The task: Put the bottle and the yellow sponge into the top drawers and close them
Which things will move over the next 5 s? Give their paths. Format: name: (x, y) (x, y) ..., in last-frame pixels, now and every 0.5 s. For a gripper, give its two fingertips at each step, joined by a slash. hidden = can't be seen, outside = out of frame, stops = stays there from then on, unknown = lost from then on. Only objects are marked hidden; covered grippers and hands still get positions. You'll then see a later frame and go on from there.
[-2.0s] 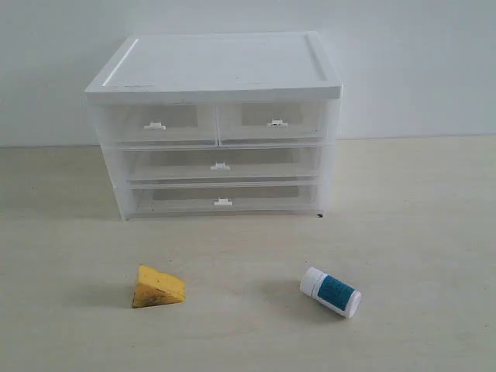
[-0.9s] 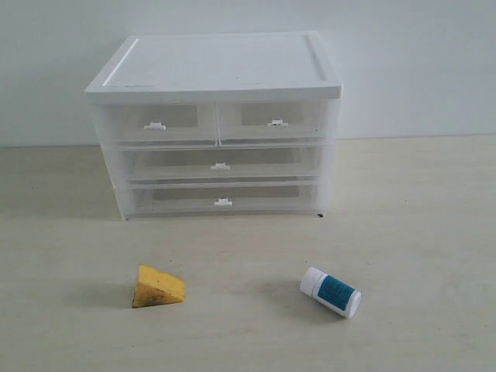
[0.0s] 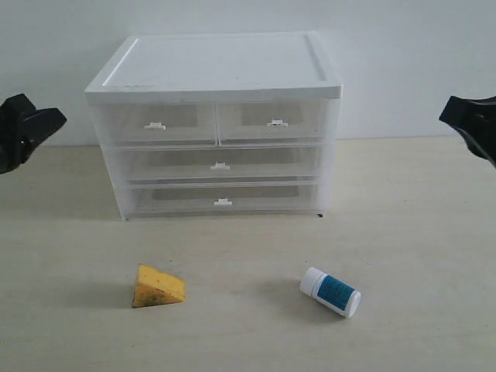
small clear drawer: (271, 120) (271, 120) (271, 120) (271, 120) (271, 120) (271, 120) (271, 120) (269, 133) (270, 150) stops
robot's left gripper: (60, 115)/(61, 114) (110, 119)/(110, 117) (123, 127)/(124, 125) (131, 132)/(131, 130) stops
robot's right gripper: (451, 108)/(451, 108) (374, 119)/(374, 119) (320, 126)/(337, 146) (282, 116)/(300, 136) (267, 118)/(284, 141) (273, 123)/(280, 134) (271, 127)/(274, 130) (270, 151)/(271, 153) (246, 162)/(267, 185) (242, 270)/(271, 284) (299, 281)/(334, 267)

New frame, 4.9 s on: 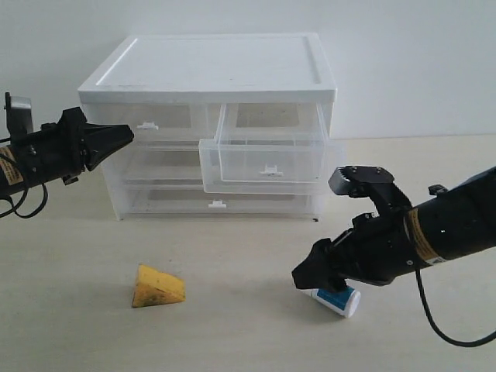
white bottle with teal label: (330, 292) (330, 292) (323, 296) (284, 249) (239, 133) (262, 122) (271, 125) (270, 146) (272, 153) (277, 144) (275, 127)
small clear drawer: (270, 151) (270, 151) (271, 152) (271, 152) (271, 152) (272, 153) (272, 154) (272, 155) (273, 151) (275, 143) (273, 129)
robot's right gripper: (289, 282)/(325, 275) (315, 324)/(344, 294) (317, 318)/(332, 297) (275, 298)/(291, 276) (221, 130)/(243, 115) (263, 123)/(282, 105) (252, 137)/(281, 110) (243, 103)/(284, 80) (289, 171)/(289, 171) (296, 163)/(296, 163) (288, 140)/(288, 140)

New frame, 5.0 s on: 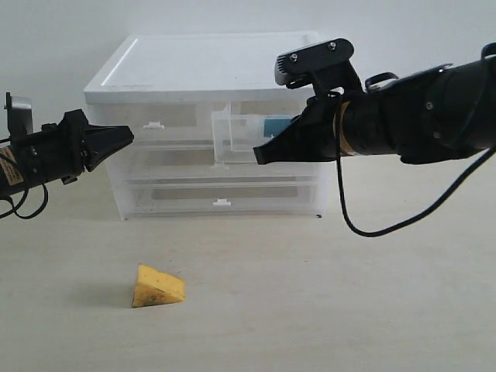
white bottle with teal label: (275, 127) (274, 113) (274, 112) (274, 112) hidden hidden (274, 112) stops
robot's left gripper: (131, 133)/(131, 132) (131, 133)/(131, 132) (131, 134)/(131, 132) (131, 134)/(131, 132) (131, 134)/(131, 132) (131, 134)/(131, 132) (131, 134)/(131, 132) (131, 128)/(131, 127) (160, 139)/(166, 122) (166, 131)/(171, 114) (162, 130)/(163, 127)
robot's right gripper: (288, 140)/(288, 140) (290, 126)/(290, 126) (294, 116)/(294, 116) (256, 137)/(256, 137) (239, 127)/(239, 127) (219, 127)/(219, 127) (275, 133)/(275, 133) (307, 123)/(307, 123) (300, 124)/(300, 124) stops

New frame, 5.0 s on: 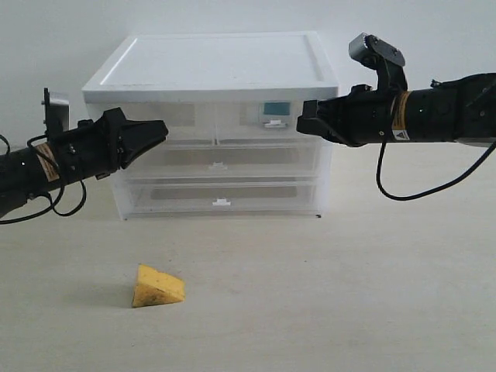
robot's left gripper: (162, 130)/(163, 127) (146, 147)/(147, 146) (148, 145)/(150, 121) (155, 132)/(158, 117) (154, 137)/(155, 134) (151, 145)/(151, 141) (143, 133)/(145, 114) (150, 129)/(150, 126) (149, 143)/(149, 140) (147, 187)/(148, 183) (147, 148)/(147, 120)
robot's right gripper: (299, 123)/(299, 123) (299, 122)/(299, 122) (298, 123)/(298, 123) (298, 120)/(298, 120) (292, 119)/(292, 119) stops

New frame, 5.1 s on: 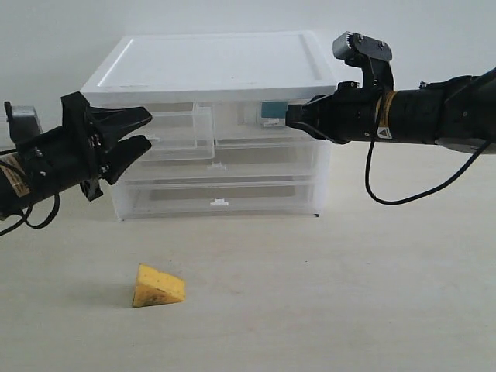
small clear drawer: (150, 130) (150, 130) (150, 130) (150, 131) (148, 135) (146, 139) stops
robot's left gripper: (150, 142)/(149, 114) (157, 152)/(159, 125) (149, 153)/(153, 128) (149, 146)/(152, 133) (150, 145)/(150, 142) (150, 159)/(150, 156) (148, 167)/(149, 164) (157, 245)/(166, 223) (144, 249)/(159, 283) (131, 248)/(145, 288) (152, 246)/(164, 291)

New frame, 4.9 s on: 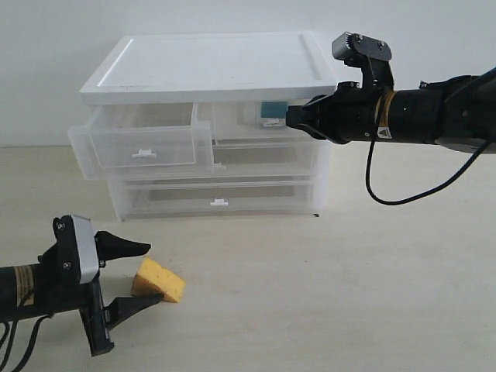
yellow sponge wedge: (157, 281) (167, 277) (169, 229) (133, 112) (132, 96) (135, 94) (145, 135) (147, 146) (149, 139) (151, 128) (155, 119)
small clear drawer: (146, 139) (146, 139) (146, 139) (146, 139) (146, 139) (146, 139) (143, 143) (143, 144) (145, 139) (150, 130) (155, 123)
robot's left gripper: (151, 249)/(163, 295) (158, 265)/(163, 290) (165, 232)/(168, 263) (115, 88)/(133, 120) (119, 80)/(134, 107) (121, 87)/(135, 113) (118, 75)/(139, 110) (122, 73)/(126, 76) (138, 133)/(140, 135) (134, 157)/(137, 158) (141, 133)/(144, 134)

